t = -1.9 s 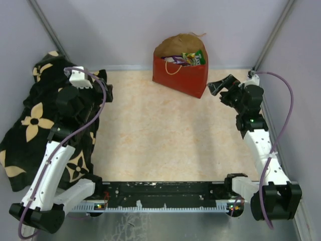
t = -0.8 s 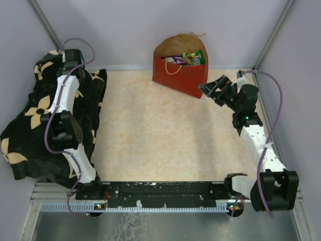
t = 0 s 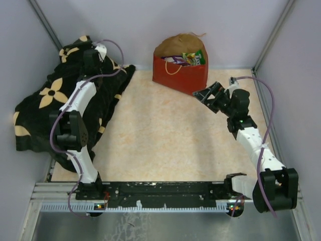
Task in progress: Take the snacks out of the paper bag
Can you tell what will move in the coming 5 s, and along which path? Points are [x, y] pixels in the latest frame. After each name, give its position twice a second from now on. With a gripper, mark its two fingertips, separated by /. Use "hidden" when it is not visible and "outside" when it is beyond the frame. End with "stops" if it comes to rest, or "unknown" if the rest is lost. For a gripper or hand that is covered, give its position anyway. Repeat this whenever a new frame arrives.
red paper bag: [181, 65] [181, 65] [181, 65] [181, 66] [183, 68] [185, 74] [182, 89] [173, 115] [168, 118] stops
green snack packet: [194, 60] [194, 60] [194, 60] [194, 60] [195, 64] [198, 71] [192, 83] [173, 122] [154, 141] [149, 152] [148, 153]
purple Fox's candy packet: [175, 61] [175, 61] [175, 61] [175, 62] [176, 64] [179, 70] [176, 83] [161, 114] [149, 126] [144, 128] [149, 126]
teal snack packet: hidden hidden hidden hidden hidden hidden [172, 106] hidden hidden [151, 126] [154, 126]
purple and white snack packet: hidden hidden hidden hidden hidden hidden [179, 109] hidden hidden [158, 130] [160, 130]
robot's left gripper: [83, 67]/[92, 69] [91, 42]/[111, 44] [133, 48]/[149, 51] [146, 41]/[162, 43] [149, 49]/[164, 52] [156, 57]/[159, 58] [152, 75]/[152, 75] [136, 115]/[139, 115] [129, 125]/[143, 124] [129, 132]/[143, 132] [132, 127]/[146, 128]
robot's right gripper: [194, 93]/[202, 100] [204, 51]/[218, 58] [202, 56]/[217, 59] [204, 66]/[212, 67] [205, 72]/[208, 72] [205, 82]/[208, 82] [200, 97]/[201, 97] [179, 140]/[190, 138] [161, 158]/[179, 151] [159, 174]/[173, 160] [162, 159]/[179, 146]

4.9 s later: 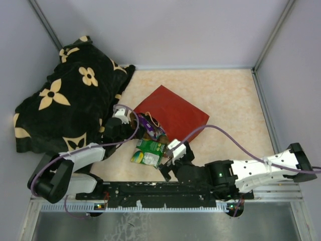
red paper bag: [170, 117] [172, 116] [172, 115] [173, 115] [174, 115] [176, 115] [178, 115] [183, 109] [188, 103] [192, 97] [195, 92]
green snack packet: [148, 153] [147, 150] [146, 148] [148, 149] [150, 150] [155, 150] [161, 152] [166, 146] [170, 139] [174, 133] [177, 128]
purple Fox's candy packet: [148, 127] [152, 123] [152, 122] [152, 123] [151, 124] [152, 125] [154, 127] [160, 122] [166, 116] [170, 113] [171, 116]
teal snack packet: [154, 126] hidden hidden hidden [156, 125] [160, 125] [163, 126] [168, 120] [172, 113] [176, 107] [178, 102]
purple and white snack packet: [160, 130] hidden hidden hidden [166, 127] [169, 128] [174, 128] [179, 123] [183, 116] [187, 110] [189, 104]
robot's left gripper: [132, 129]/[145, 129] [135, 122]/[149, 123] [135, 121]/[149, 122] [133, 121]/[147, 123] [134, 120]/[147, 125] [132, 119]/[146, 124] [130, 120]/[144, 123] [131, 119]/[146, 119] [133, 112]/[148, 110] [145, 94]/[159, 93] [144, 106]/[157, 109]
robot's right gripper: [159, 164]/[175, 150] [174, 142]/[194, 137] [157, 149]/[176, 141] [172, 149]/[191, 145] [183, 142]/[201, 142] [189, 138]/[207, 140] [194, 136]/[212, 139] [192, 135]/[210, 139] [201, 129]/[218, 136] [208, 113]/[224, 121] [190, 117]/[207, 121]

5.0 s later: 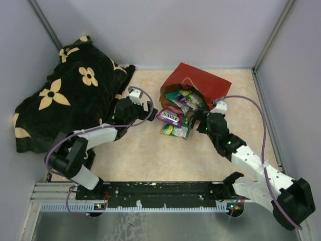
green snack packet: [177, 128] [177, 127] [177, 127] [179, 128] [182, 140] [182, 146] [196, 143] [201, 142] [203, 138] [205, 136] [210, 136]
robot's left gripper: [144, 106]/[157, 110] [140, 132]/[152, 135] [145, 133]/[156, 135] [156, 125]/[165, 124] [164, 123]/[164, 123] [152, 123]/[158, 122] [150, 130]/[161, 131] [147, 132]/[160, 133] [146, 132]/[158, 134] [146, 135]/[159, 136] [145, 136]/[158, 138]
robot's right gripper: [190, 118]/[206, 121] [187, 137]/[199, 141] [184, 134]/[190, 136] [185, 133]/[185, 133] [192, 143]/[192, 143] [191, 148]/[191, 148] [195, 138]/[212, 141] [190, 141]/[208, 142] [203, 143]/[219, 150] [202, 131]/[219, 138] [203, 132]/[218, 140]

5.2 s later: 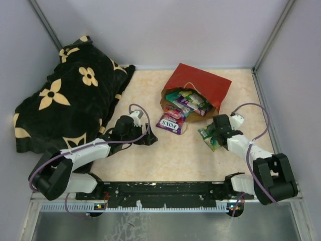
green snack packet: [213, 136] [229, 133] [235, 121] [236, 110] [238, 105] stops
purple Fox's candy packet: [172, 120] [172, 120] [172, 120] [172, 120] [172, 120] [173, 120] [173, 121] [164, 127] [157, 139] [152, 146] [162, 151]
robot's left gripper: [145, 137]/[157, 139] [144, 138]/[156, 140] [143, 139]/[155, 141] [143, 138]/[156, 140] [145, 132]/[158, 135] [155, 125]/[163, 127] [162, 126]/[162, 126] [157, 123]/[157, 123] [146, 144]/[146, 144] [139, 157]/[139, 157] [138, 156]/[138, 156]
robot's right gripper: [213, 131]/[227, 141] [230, 128]/[240, 141] [235, 117]/[243, 131] [237, 100]/[243, 114] [240, 95]/[247, 110] [228, 118]/[237, 132] [224, 136]/[234, 147] [187, 133]/[199, 138] [163, 138]/[174, 140] [157, 141]/[165, 147] [154, 143]/[157, 146]

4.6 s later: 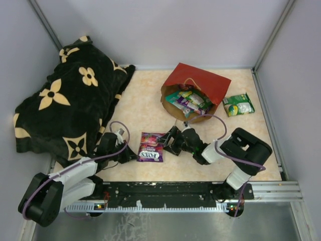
green snack packet: [238, 105] [238, 105] [238, 105] [238, 105] [238, 105] [238, 105] [239, 102] [241, 95] [240, 94] stops
purple Fox's candy packet: [151, 147] [165, 152] [182, 155] [215, 143] [236, 135] [246, 129] [242, 118] [245, 111] stops
robot's left gripper: [138, 157]/[138, 157] [137, 156]/[140, 155] [138, 140]/[149, 139] [141, 139]/[152, 139] [141, 139]/[152, 138] [141, 139]/[152, 139] [141, 137]/[152, 137] [141, 138]/[152, 138] [140, 142]/[150, 142] [138, 145]/[149, 145] [138, 148]/[149, 148]
robot's right gripper: [156, 141]/[163, 147] [156, 145]/[156, 145] [186, 150]/[187, 151] [222, 143]/[222, 144] [243, 137]/[243, 138] [252, 132]/[252, 133] [247, 121]/[246, 122] [248, 111]/[248, 112] [253, 101]/[253, 113] [250, 90]/[252, 101] [245, 90]/[248, 97]

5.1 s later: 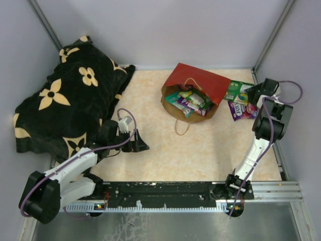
red paper bag: [195, 93] [195, 93] [195, 93] [195, 93] [195, 93] [194, 93] [192, 93] [188, 95] [181, 98] [174, 101] [169, 102]
teal snack packet: [179, 103] [179, 103] [179, 103] [179, 103] [179, 103] [178, 103] [177, 103] [173, 106] [166, 109] [160, 114] [158, 114]
purple and white snack packet: [191, 105] [191, 105] [191, 105] [191, 105] [191, 105] [190, 106] [189, 106] [185, 108] [179, 112] [172, 115] [169, 115]
robot's left gripper: [138, 148]/[149, 148] [138, 148]/[149, 148] [138, 147]/[148, 147] [138, 147]/[148, 147] [145, 121]/[156, 122] [152, 98]/[164, 102] [158, 90]/[163, 92] [151, 94]/[151, 94] [143, 99]/[143, 99] [138, 104]/[138, 104] [138, 112]/[138, 112]
robot's right gripper: [244, 91]/[246, 96] [245, 89]/[245, 90] [249, 88]/[249, 89] [246, 89]/[246, 89] [241, 76]/[242, 90] [243, 79]/[244, 94] [237, 86]/[241, 99] [205, 104]/[216, 112] [200, 125]/[213, 127] [193, 119]/[203, 119] [196, 106]/[200, 106]

